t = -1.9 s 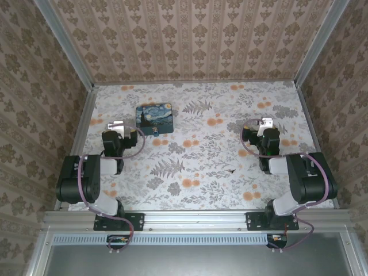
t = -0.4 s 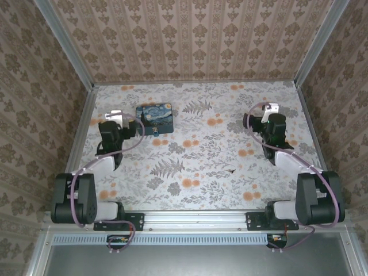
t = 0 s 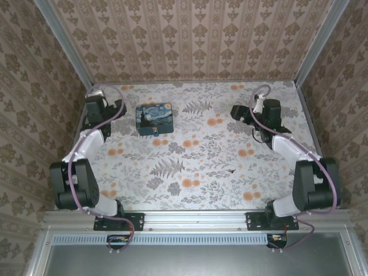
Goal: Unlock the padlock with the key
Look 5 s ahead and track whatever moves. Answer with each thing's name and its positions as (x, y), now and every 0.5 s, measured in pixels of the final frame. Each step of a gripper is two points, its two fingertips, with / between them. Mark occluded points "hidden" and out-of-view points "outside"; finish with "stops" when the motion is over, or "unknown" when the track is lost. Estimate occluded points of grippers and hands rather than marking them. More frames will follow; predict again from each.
Starry Night tin box: (155, 119) (155, 119) (165, 122) (180, 130) (189, 133) (190, 128) stops
small key: (230, 171) (230, 171) (230, 171) (230, 171) (230, 171) (230, 171) (230, 171) (230, 171) hidden hidden (221, 166)
robot's left gripper: (101, 111)/(120, 104) (126, 117)/(139, 108) (149, 116)/(163, 109) (172, 128)/(186, 123) (173, 131)/(187, 126) (172, 130)/(186, 124) (157, 126)/(170, 118) (164, 125)/(177, 117) (170, 124)/(183, 117) stops
robot's right gripper: (233, 109)/(248, 112) (198, 110)/(207, 116) (192, 113)/(201, 119) (200, 129)/(208, 134) (202, 128)/(208, 133) (201, 117)/(208, 125) (216, 122)/(225, 129) (225, 156)/(237, 159) (224, 168)/(234, 170) (215, 164)/(224, 166) (213, 160)/(224, 160)

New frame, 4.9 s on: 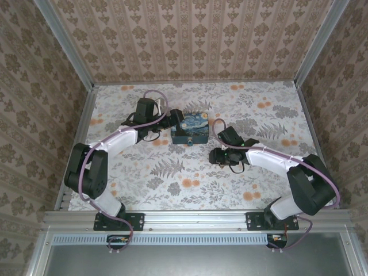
robot's left gripper: (169, 123)/(182, 117) (168, 123)/(182, 117) (168, 123)/(182, 117) (168, 123)/(182, 117) (168, 123)/(182, 117) (166, 123)/(181, 117) (170, 120)/(182, 111) stops
robot's right gripper: (212, 159)/(222, 160) (214, 164)/(224, 162) (214, 166)/(223, 165) (216, 167)/(223, 165) (219, 166)/(219, 166) (214, 166)/(214, 166) (207, 147)/(207, 147) (204, 148)/(204, 148) (200, 166)/(206, 166) (201, 166)/(210, 165) (198, 165)/(205, 164)

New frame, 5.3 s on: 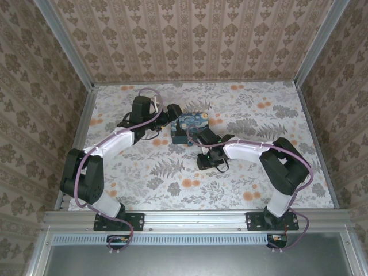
robot's right gripper: (201, 166)/(206, 165) (203, 166)/(208, 165) (202, 167)/(207, 166) (199, 170)/(204, 168) (196, 170)/(200, 168) (187, 170)/(191, 168) (199, 165)/(204, 163) (200, 167)/(205, 164) (200, 166)/(205, 163) (198, 166)/(204, 162) (199, 164)/(202, 163)

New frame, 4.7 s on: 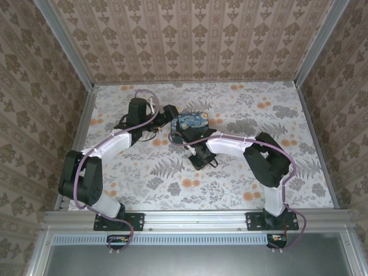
robot's left gripper: (166, 121)/(178, 112) (166, 122)/(178, 113) (166, 123)/(178, 114) (167, 123)/(179, 114) (169, 126)/(180, 116) (180, 129)/(184, 115) (184, 124)/(183, 111) (188, 121)/(186, 109) (188, 119)/(185, 108) (187, 120)/(185, 111) (186, 119)/(185, 113)
robot's right gripper: (198, 166)/(203, 162) (200, 164)/(200, 163) (199, 163)/(199, 163) (195, 162)/(195, 162) (195, 159)/(195, 158) (188, 138)/(189, 138) (183, 121)/(183, 121) (182, 123)/(182, 123) (187, 125)/(187, 125) stops

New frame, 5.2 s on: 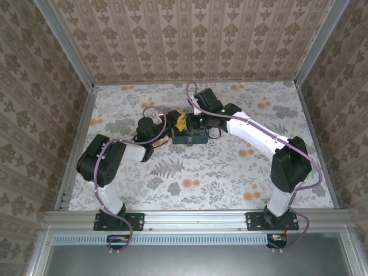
small key: hidden hidden (188, 119) (188, 112) (188, 108) (188, 107) (187, 107) (186, 108) (188, 115) (190, 118) (192, 119)
robot's left gripper: (186, 120)/(185, 114) (185, 118)/(185, 117) (185, 118)/(185, 118) (186, 109)/(186, 109) (187, 106)/(187, 106) (187, 103)/(187, 103) (187, 103)/(187, 103) (186, 104)/(187, 102) (174, 103)/(176, 97) (179, 110)/(180, 105) (186, 114)/(188, 107)
robot's right gripper: (188, 124)/(188, 124) (187, 124)/(188, 124) (188, 124)/(202, 124) (202, 111)/(215, 117) (196, 102)/(199, 107) (187, 107)/(188, 109) (185, 108)/(186, 110) (185, 109)/(186, 109) (191, 115)/(191, 115) (191, 118)/(192, 118) (192, 121)/(192, 120)

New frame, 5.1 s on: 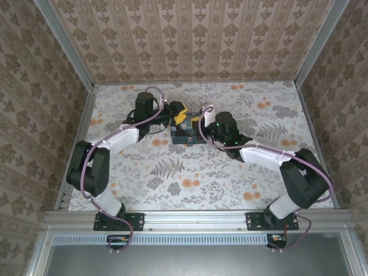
small key: (192, 120) (190, 118) hidden hidden hidden (186, 109) (186, 105) stops
robot's left gripper: (185, 116)/(188, 109) (185, 118)/(188, 111) (187, 116)/(188, 112) (187, 115)/(188, 113) (187, 114)/(187, 114) (184, 107)/(184, 107) (183, 100)/(183, 100) stops
robot's right gripper: (192, 120)/(192, 120) (190, 117)/(190, 117) (186, 117)/(186, 117) (187, 117)/(187, 117) (186, 119)/(189, 117) (198, 110)/(208, 108) (192, 106)/(196, 110) (190, 101)/(191, 105) (188, 102)/(189, 104) (184, 105)/(185, 107) (184, 105)/(184, 105)

